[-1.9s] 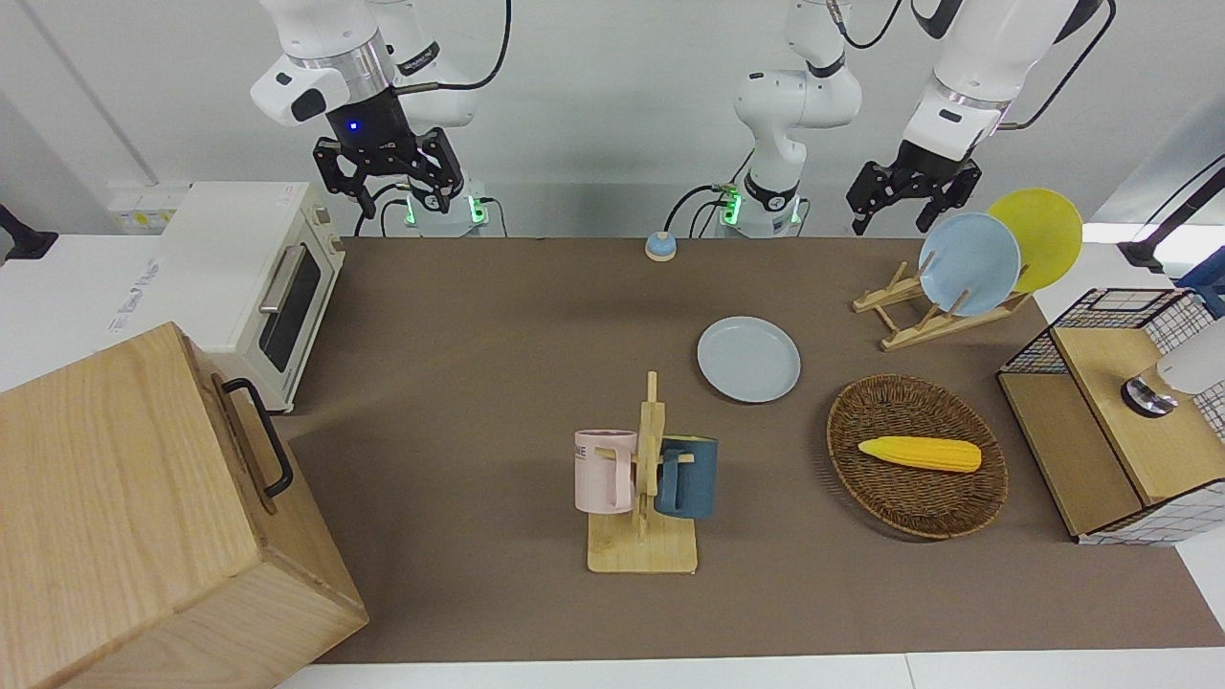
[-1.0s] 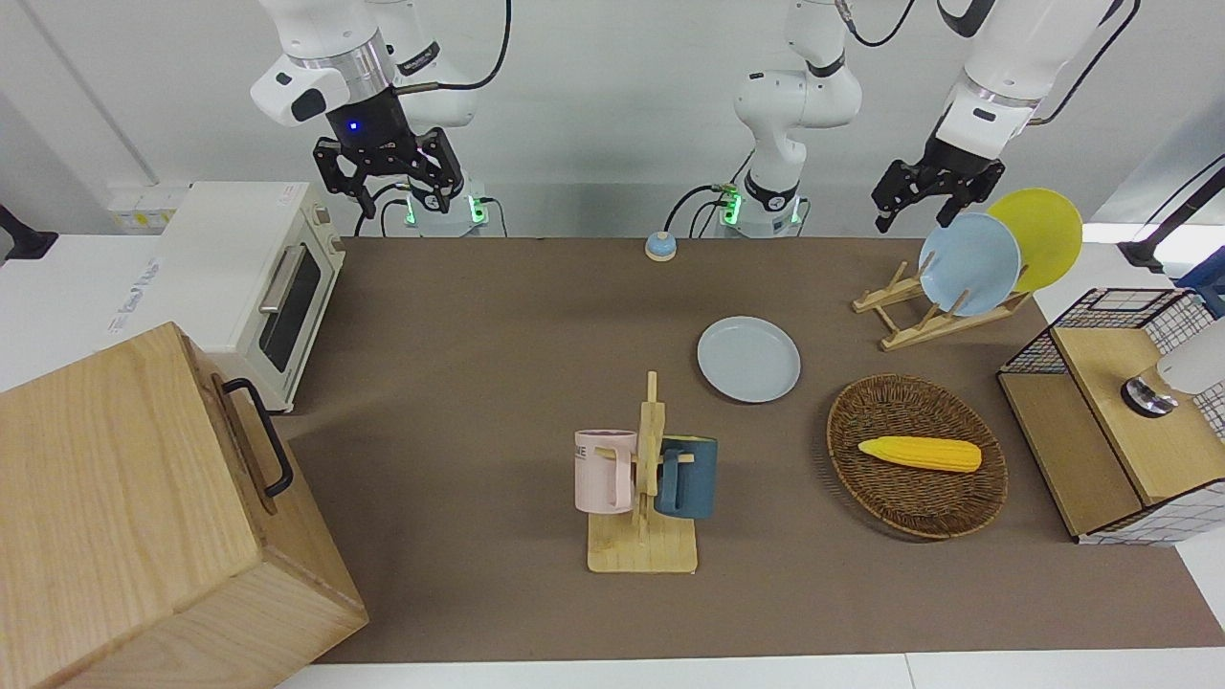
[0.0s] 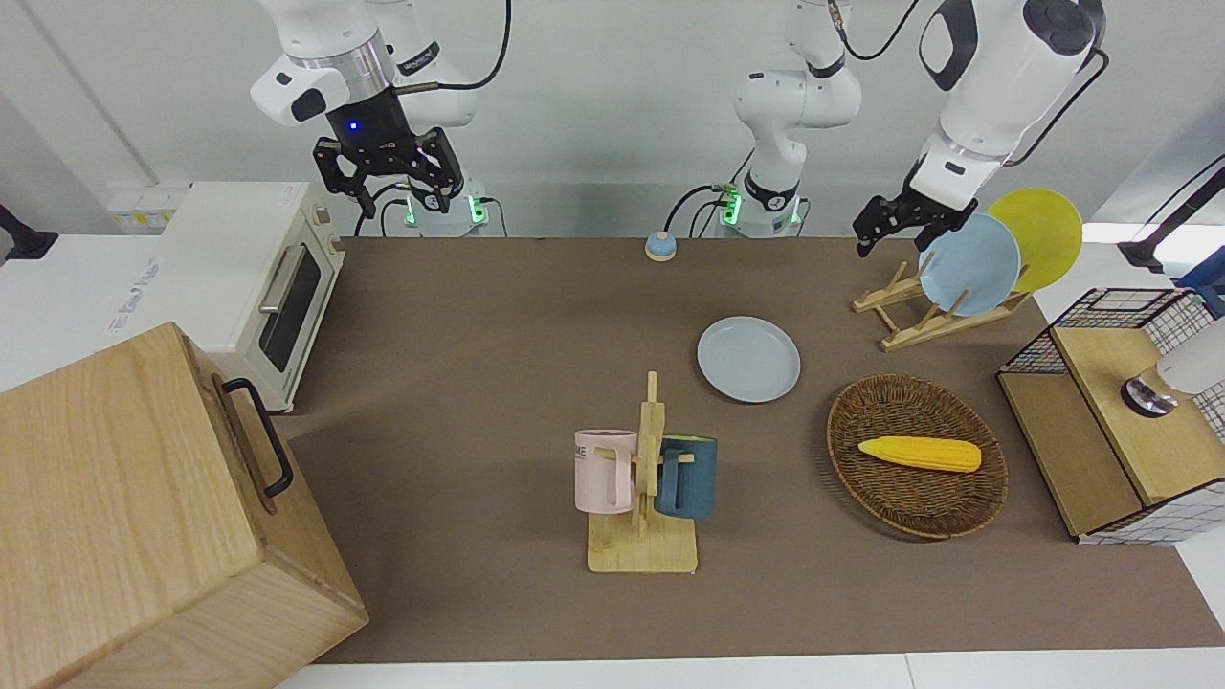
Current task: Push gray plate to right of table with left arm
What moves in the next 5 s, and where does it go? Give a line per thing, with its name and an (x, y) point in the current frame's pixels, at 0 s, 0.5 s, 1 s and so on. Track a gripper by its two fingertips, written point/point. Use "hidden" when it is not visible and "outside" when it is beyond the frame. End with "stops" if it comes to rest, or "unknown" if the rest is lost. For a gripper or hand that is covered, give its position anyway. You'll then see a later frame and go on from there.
robot's left gripper: (862, 254)/(916, 248) (848, 289)/(899, 282) (830, 303)/(879, 297) (814, 315)/(861, 309) (785, 344)/(830, 340) (779, 353)/(822, 349) (779, 352)/(815, 348) (784, 352)/(804, 350) (791, 351)/(794, 351) stops

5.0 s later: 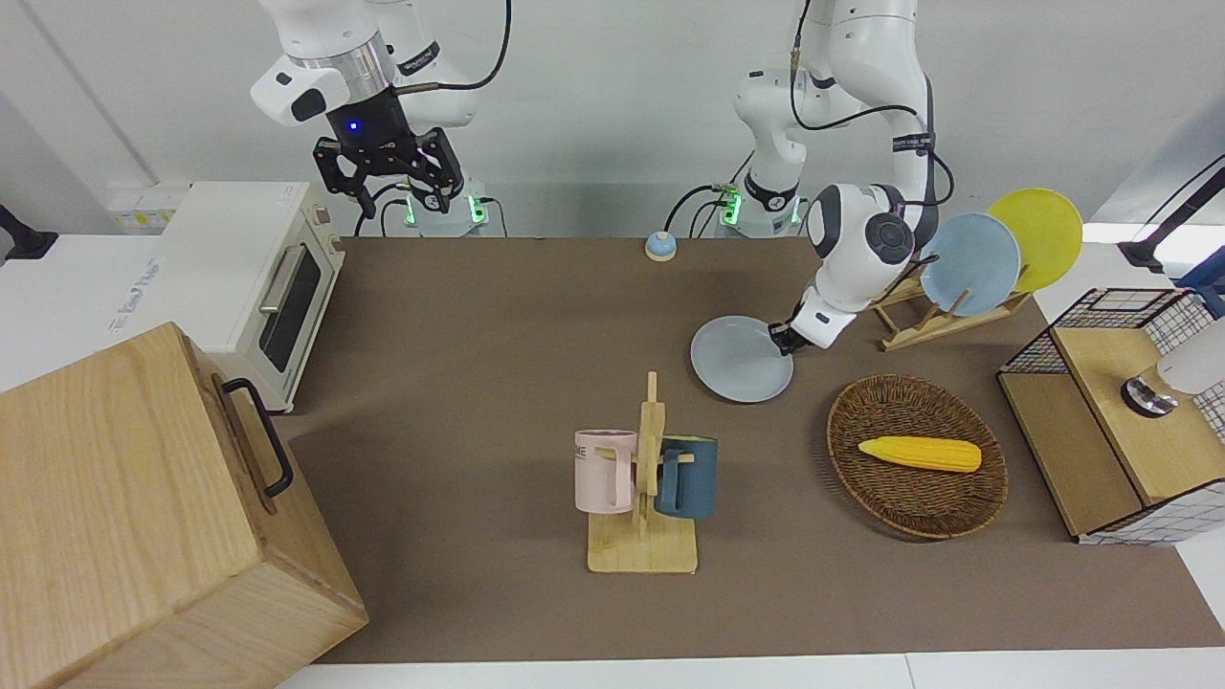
gray plate: (741, 358) (721, 356) (692, 355) (663, 354) (637, 353) (614, 350) (594, 347) (577, 345) (560, 343) (549, 343) (547, 343)
robot's left gripper: (784, 351)/(785, 351) (764, 349)/(766, 349) (735, 346)/(737, 346) (704, 344)/(706, 344) (682, 343)/(683, 343) (655, 338)/(657, 338) (639, 337)/(640, 336) (622, 333)/(624, 333) (604, 334)/(605, 334) (595, 334)/(597, 334) (576, 334)/(601, 333)

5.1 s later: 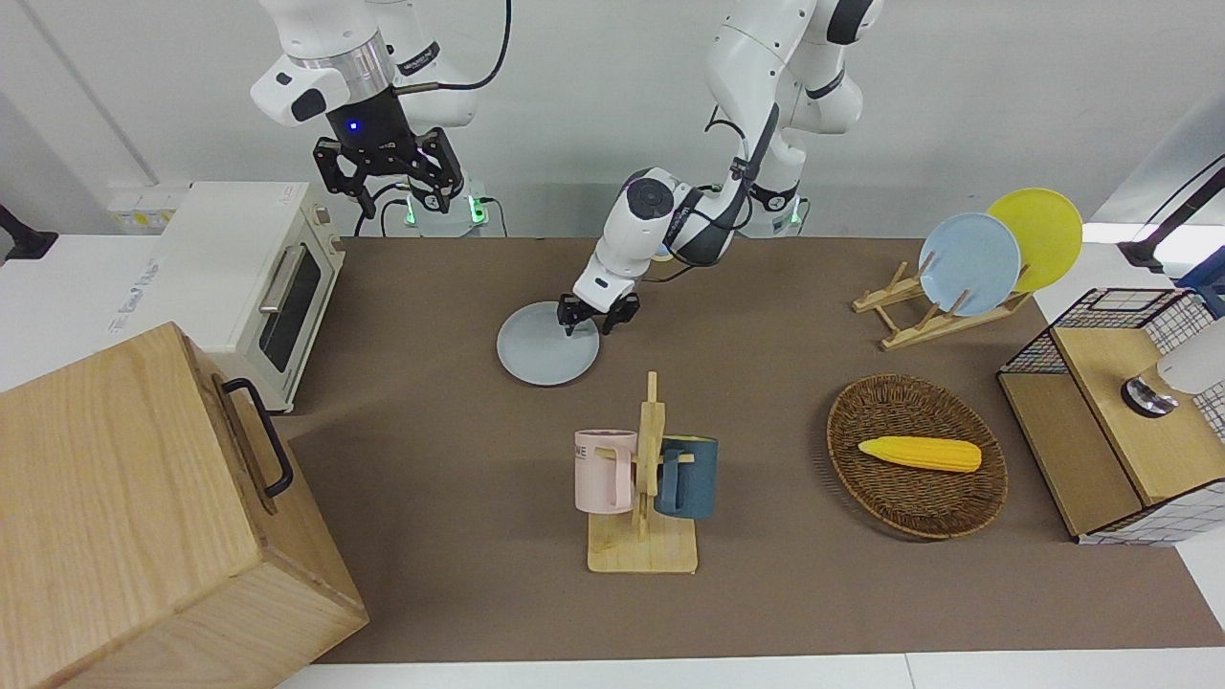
robot's left gripper: (571, 333)/(603, 331) (567, 331)/(610, 329) (574, 323)/(617, 321) (591, 320)/(637, 318) (635, 317)/(682, 314) (678, 307)/(727, 304) (724, 296)/(775, 293) (779, 284)/(830, 282) (810, 260)/(863, 258) (832, 233)/(889, 229) (862, 211)/(921, 207)

